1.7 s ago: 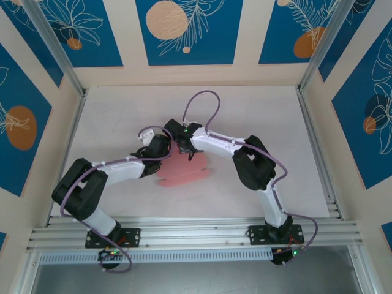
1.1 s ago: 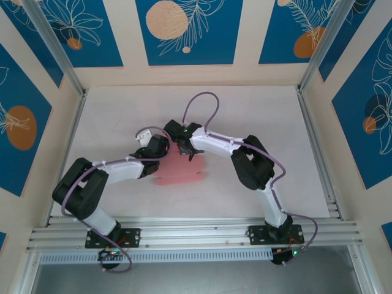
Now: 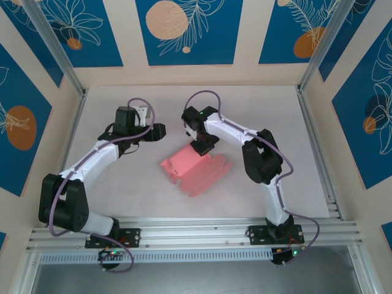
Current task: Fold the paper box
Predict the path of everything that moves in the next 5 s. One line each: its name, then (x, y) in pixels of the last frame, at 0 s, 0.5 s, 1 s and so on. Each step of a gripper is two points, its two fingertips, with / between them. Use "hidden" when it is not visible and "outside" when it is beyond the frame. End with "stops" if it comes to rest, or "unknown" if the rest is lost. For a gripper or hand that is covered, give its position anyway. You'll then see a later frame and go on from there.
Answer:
pink paper box: (195, 168) (195, 164) (194, 161) (192, 161) (187, 157) (181, 153) (181, 155) (183, 156) (186, 157) (193, 158) (198, 157)
robot's left gripper: (151, 130)/(164, 129) (159, 145)/(170, 144) (162, 145)/(174, 146) (169, 147)/(177, 150) (169, 145)/(175, 147) (168, 147)/(173, 147) (176, 155)/(182, 152) (159, 136)/(168, 135) (158, 151)/(162, 150) (175, 164)/(179, 163) (170, 151)/(178, 151)
robot's right gripper: (206, 152)/(207, 151) (204, 150)/(205, 149) (203, 148)/(204, 147) (198, 150)/(205, 144) (193, 141)/(203, 133) (199, 117)/(216, 110) (210, 151)/(231, 150) (186, 151)/(211, 153) (194, 134)/(217, 139) (197, 120)/(216, 128) (211, 99)/(228, 108)

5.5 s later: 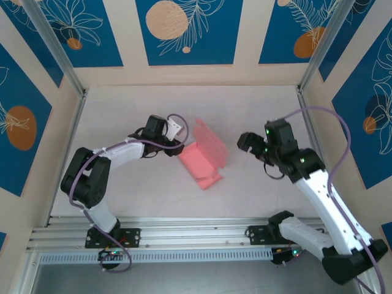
pink paper box: (203, 156) (204, 152) (204, 149) (194, 145) (188, 142) (187, 141) (186, 140) stops
robot's left gripper: (177, 143)/(183, 147) (183, 145)/(189, 150) (183, 148)/(184, 149) (172, 152)/(173, 152) (168, 152)/(169, 152) stops
robot's right gripper: (242, 140)/(260, 149) (239, 165)/(259, 173) (230, 176)/(249, 183) (217, 165)/(232, 177) (202, 157)/(215, 168) (195, 147)/(206, 157) (194, 144)/(205, 152) (195, 144)/(205, 151) (201, 140)/(213, 147) (212, 153)/(223, 162) (197, 143)/(206, 150)

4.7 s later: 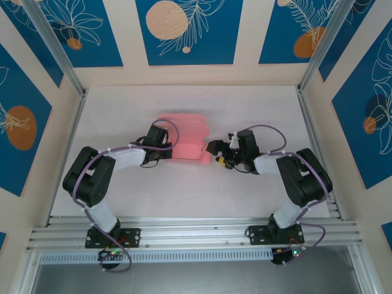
pink paper box: (185, 138) (184, 137) (186, 138) (183, 137) (181, 136) (181, 134) (180, 131) stops
robot's right gripper: (206, 149)/(216, 158) (195, 139)/(204, 146) (196, 143)/(204, 149) (191, 143)/(201, 147) (209, 150)/(223, 157) (203, 141)/(213, 150) (204, 133)/(211, 144) (197, 130)/(203, 139) (194, 133)/(202, 142) (196, 132)/(205, 141) (198, 136)/(205, 142)

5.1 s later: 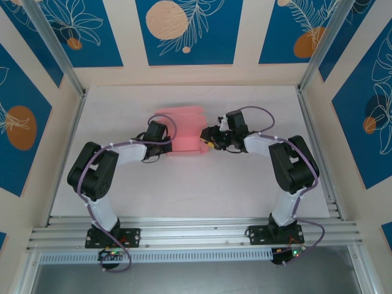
robot's left gripper: (167, 146)/(168, 146) (166, 146)/(167, 146) (167, 146)/(167, 146) (167, 145)/(167, 145) (167, 145)/(167, 145) (167, 145)/(167, 145) (167, 145)/(168, 145) (167, 145)/(168, 145) (166, 146)/(167, 145) (164, 145)/(169, 144) (156, 137)/(169, 132)
robot's right gripper: (200, 137)/(205, 141) (203, 136)/(214, 142) (201, 141)/(214, 150) (193, 131)/(203, 138) (196, 136)/(202, 140) (195, 138)/(202, 140) (200, 144)/(206, 144) (203, 144)/(204, 144) (204, 145)/(205, 145) (203, 146)/(205, 146) (207, 148)/(208, 148)

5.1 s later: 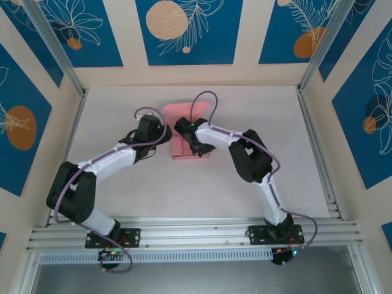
pink paper box: (187, 130) (188, 130) (189, 131) (190, 131) (189, 132) (184, 133) (178, 131) (175, 132) (174, 134) (175, 135) (178, 135)
robot's left gripper: (154, 135)/(166, 131) (165, 148)/(174, 146) (168, 145)/(175, 145) (169, 144)/(176, 144) (170, 150)/(178, 149) (169, 151)/(171, 151) (164, 149)/(165, 149) (160, 150)/(161, 150) (157, 153)/(161, 152) (154, 153)/(164, 152) (148, 145)/(158, 143)
robot's right gripper: (207, 149)/(208, 149) (207, 150)/(208, 149) (207, 150)/(208, 150) (208, 150)/(209, 150) (208, 150)/(209, 150) (204, 152)/(206, 151) (200, 150)/(201, 150) (196, 149)/(197, 149) (195, 152)/(196, 151) (198, 154)/(200, 154) (201, 154)/(203, 154)

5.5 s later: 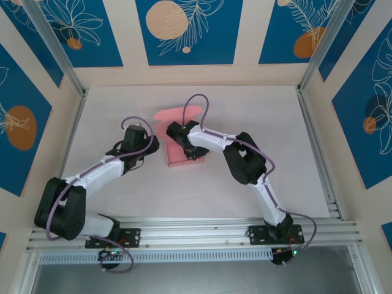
robot's left gripper: (144, 146)/(155, 141) (156, 155)/(166, 152) (161, 156)/(169, 153) (162, 155)/(169, 152) (160, 153)/(168, 149) (159, 153)/(167, 150) (157, 154)/(169, 150) (140, 146)/(156, 143) (142, 138)/(154, 139) (147, 136)/(153, 136) (152, 131)/(157, 131)
robot's right gripper: (202, 153)/(203, 153) (202, 153)/(203, 153) (203, 153)/(204, 152) (204, 153)/(205, 152) (201, 153)/(208, 149) (196, 149)/(205, 144) (191, 145)/(202, 141) (195, 134)/(207, 129) (191, 119)/(202, 115) (185, 120)/(194, 117) (184, 122)/(189, 120)

